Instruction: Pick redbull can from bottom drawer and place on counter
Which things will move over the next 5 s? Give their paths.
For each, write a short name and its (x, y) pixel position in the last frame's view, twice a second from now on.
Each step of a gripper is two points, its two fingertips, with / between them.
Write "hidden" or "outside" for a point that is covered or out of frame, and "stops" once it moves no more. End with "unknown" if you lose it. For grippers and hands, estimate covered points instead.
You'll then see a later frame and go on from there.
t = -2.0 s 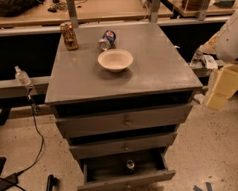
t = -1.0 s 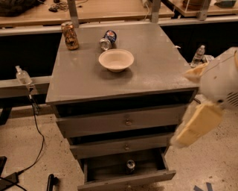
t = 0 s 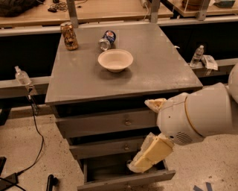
robot gripper: (145, 102)/(129, 168) (145, 115)/(136, 170) (145, 129)/(144, 172) (140, 142)/(142, 179) (135, 156)/(140, 186) (132, 167)/(139, 190) (132, 172)/(138, 190) (133, 168)/(136, 190) (135, 163)/(136, 190) (137, 159)/(135, 189) (136, 158)/(132, 184)

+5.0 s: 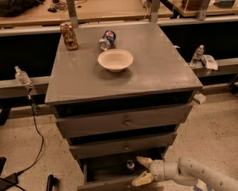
robot gripper: (136, 158)/(132, 184) (135, 158)/(131, 180) (136, 158)/(131, 177) (136, 155)/(130, 175) (136, 153)/(128, 173) (136, 153)/(129, 172) (137, 153)/(129, 171) (136, 154)/(128, 170) (134, 156)/(128, 169) (131, 158)/(129, 166) (131, 159)/(129, 168)

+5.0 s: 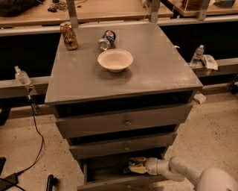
blue and silver Red Bull can: (130, 167) (136, 167) (142, 168) (150, 167) (157, 165) (163, 162) (165, 160) (169, 154) (175, 147) (183, 138) (193, 126)
robot gripper: (131, 159)/(129, 168) (139, 160)/(137, 170) (146, 161)/(144, 172) (155, 160)/(153, 172) (162, 158)/(160, 169) (168, 154)/(166, 166) (170, 151)/(168, 164) (175, 146)/(173, 158) (181, 138)/(178, 152) (190, 129)/(187, 143) (200, 115)/(197, 132)

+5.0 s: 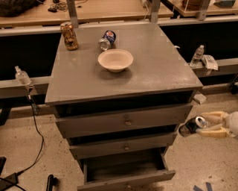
blue and silver Red Bull can: (193, 126) (201, 115) (212, 100) (216, 85) (208, 74) (197, 64) (183, 61) (179, 63) (176, 65) (174, 65) (172, 65)
robot gripper: (200, 115)/(197, 132) (209, 103)/(206, 120) (217, 86)/(218, 104) (225, 69)/(224, 88) (216, 58)/(215, 77) (204, 48)/(203, 65) (190, 45)/(189, 60) (184, 47)/(182, 62) (181, 48)/(179, 62) (178, 49)/(176, 63) (176, 48)/(173, 62)

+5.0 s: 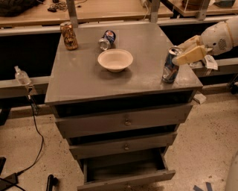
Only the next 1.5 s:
robot gripper: (176, 48)/(173, 62) (176, 44)/(175, 66) (179, 40)/(180, 68) (183, 35)/(186, 67)

